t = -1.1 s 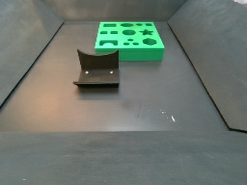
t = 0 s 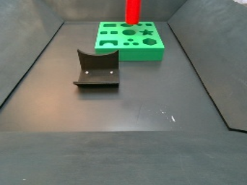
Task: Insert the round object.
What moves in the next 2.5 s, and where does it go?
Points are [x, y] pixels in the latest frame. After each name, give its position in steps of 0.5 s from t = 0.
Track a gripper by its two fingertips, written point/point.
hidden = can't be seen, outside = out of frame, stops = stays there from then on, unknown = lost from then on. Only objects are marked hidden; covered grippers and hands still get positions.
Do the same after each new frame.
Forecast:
red cylinder peg: [134, 5] [133, 9] [131, 12] [129, 15] [130, 18] [131, 20]
robot gripper: outside outside outside [122, 4]/[138, 4] [122, 8]/[139, 8] [123, 11]/[140, 11]

